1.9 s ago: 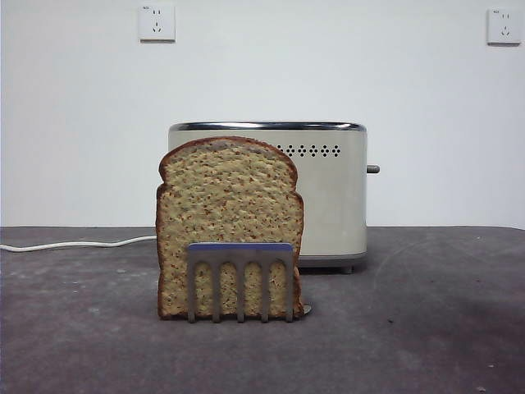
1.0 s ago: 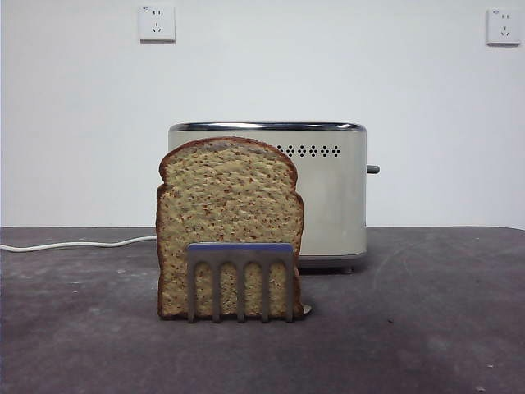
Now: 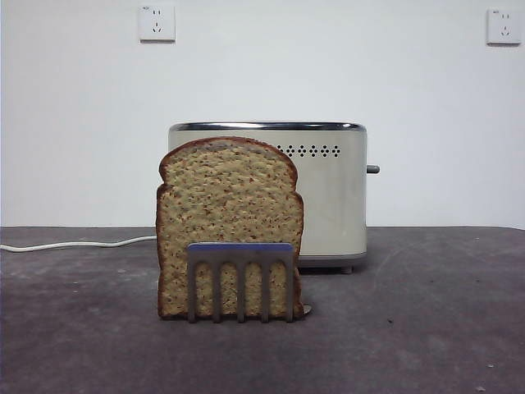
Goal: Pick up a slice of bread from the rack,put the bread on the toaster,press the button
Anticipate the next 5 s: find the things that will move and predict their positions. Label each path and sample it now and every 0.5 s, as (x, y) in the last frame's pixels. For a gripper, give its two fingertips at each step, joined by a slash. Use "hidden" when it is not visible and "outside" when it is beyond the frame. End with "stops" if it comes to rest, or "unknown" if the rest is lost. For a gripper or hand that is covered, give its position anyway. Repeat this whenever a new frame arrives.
slice of bread: (230, 230) (230, 230) (230, 230) (230, 230) (228, 231) (232, 193) (276, 7) (254, 52) (259, 76) (265, 102) (268, 130)
left gripper: outside outside outside (226, 139)/(234, 132) (237, 167)/(238, 161) (240, 137)/(241, 131) outside (252, 3)/(253, 1) (261, 42)/(262, 39) (270, 70)/(270, 67) (266, 98)/(267, 94)

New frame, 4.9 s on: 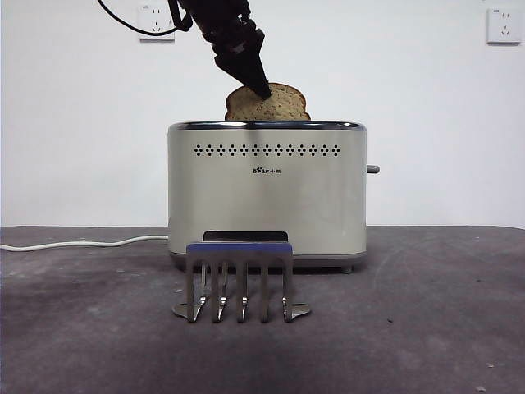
slice of bread: (268, 130) (268, 130) (268, 130) (268, 132) (268, 144) (268, 163) (268, 163) (268, 146) (267, 130) stops
grey toaster lever: (373, 169) (373, 169) (373, 169) (373, 170) (373, 182) (373, 199) (373, 199) (373, 183) (373, 169) stops
right gripper: outside (398, 71)/(399, 67) (380, 111)/(382, 108) (366, 149)/(368, 145) (365, 174)/(366, 170) (364, 191)/(366, 188) (364, 191)/(366, 188) outside outside outside outside

